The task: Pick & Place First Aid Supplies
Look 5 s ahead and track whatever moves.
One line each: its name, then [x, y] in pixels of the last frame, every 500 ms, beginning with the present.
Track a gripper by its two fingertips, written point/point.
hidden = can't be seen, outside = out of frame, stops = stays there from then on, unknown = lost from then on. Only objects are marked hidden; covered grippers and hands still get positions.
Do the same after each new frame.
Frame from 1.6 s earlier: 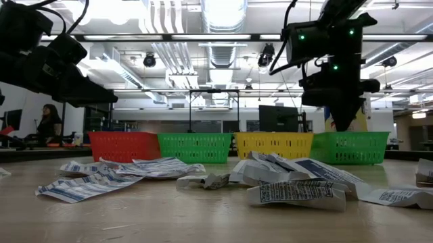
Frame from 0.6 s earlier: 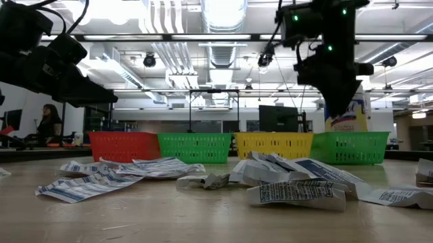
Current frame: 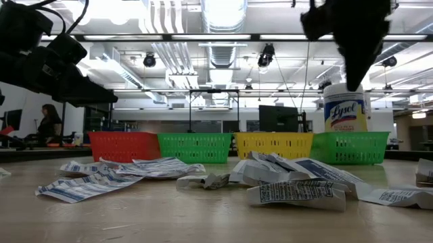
robot's right gripper: [351, 89]/[352, 91] [381, 62]/[376, 68] [420, 61]/[407, 75] outside outside outside/[426, 139] outside/[419, 150] outside/[424, 166] outside/[423, 179] [427, 178]/[421, 177] [424, 166]/[424, 166]

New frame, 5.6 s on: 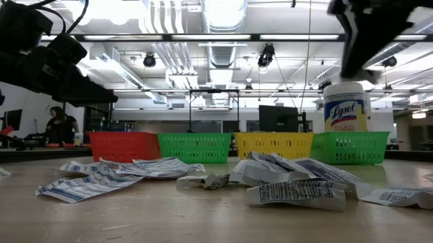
small folded white packet: [360, 76] [340, 75] [332, 80] [332, 89] [331, 103] [329, 118] [327, 128] [326, 130] hidden hidden hidden
robot's right gripper: [344, 77]/[344, 77] [325, 72]/[325, 72] [315, 74]/[315, 74] [321, 83]/[321, 83] [320, 104]/[320, 104] [320, 117]/[320, 117] [319, 126]/[319, 126] [318, 130]/[318, 130] [317, 131]/[321, 131] [305, 104]/[308, 106] [308, 64]/[308, 68]

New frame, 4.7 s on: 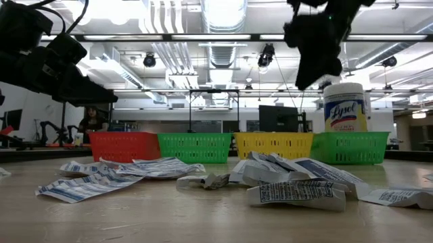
crumpled white and blue packet: hidden hidden hidden hidden hidden hidden hidden [428, 181] [419, 161] [380, 101] [341, 59]
robot's right gripper: [298, 87]/[300, 90] [340, 50]/[337, 56] [410, 18]/[399, 29] [426, 59]/[411, 76] outside outside outside outside [416, 177]/[415, 176] [356, 89]/[356, 89] [335, 50]/[335, 50]

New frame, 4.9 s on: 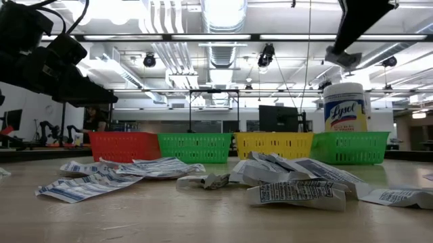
crumpled white and blue packet: [343, 59] [335, 59] [336, 82] [337, 105] [339, 122] [341, 132] hidden hidden hidden hidden hidden
robot's right gripper: [335, 53]/[335, 53] [336, 55]/[336, 55] [335, 73]/[335, 73] [339, 100]/[339, 100] [337, 125]/[337, 125] [343, 131]/[343, 131] [339, 128]/[344, 127] [317, 95]/[320, 96] [327, 64]/[327, 66] [359, 8]/[356, 16] outside/[424, 24]

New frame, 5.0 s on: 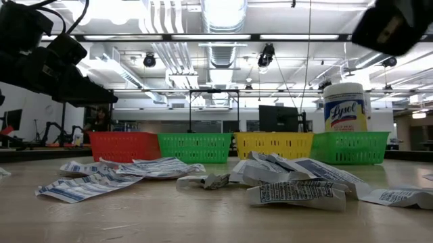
long white printed packet: [399, 197] [399, 197] [399, 197] [399, 197] [399, 197] [399, 197] [399, 197] [397, 187] [396, 178] [394, 168] [400, 180]
robot's right gripper: outside/[424, 24] outside/[422, 76] outside outside/[431, 140] outside [421, 145]/[426, 153] [403, 144]/[410, 153] outside [408, 194]/[413, 193] [403, 183]/[404, 180] [393, 164]/[392, 162]

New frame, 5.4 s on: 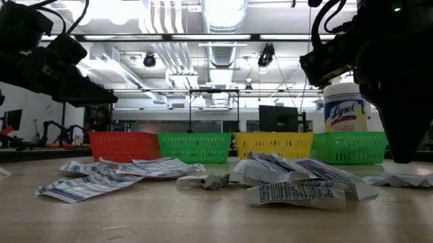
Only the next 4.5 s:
long white printed packet: [400, 180] [400, 180] [400, 180] [400, 180] [394, 181] [388, 178] [376, 109] [307, 36] [325, 45] [334, 61]
robot's right gripper: [400, 161]/[399, 160] [401, 164]/[400, 163] [413, 166]/[408, 163] [413, 175]/[408, 170] [406, 188]/[403, 185] [405, 185]/[405, 185] [382, 115]/[382, 115] [314, 44]/[314, 44] [333, 49]/[333, 49] [343, 63]/[343, 63]

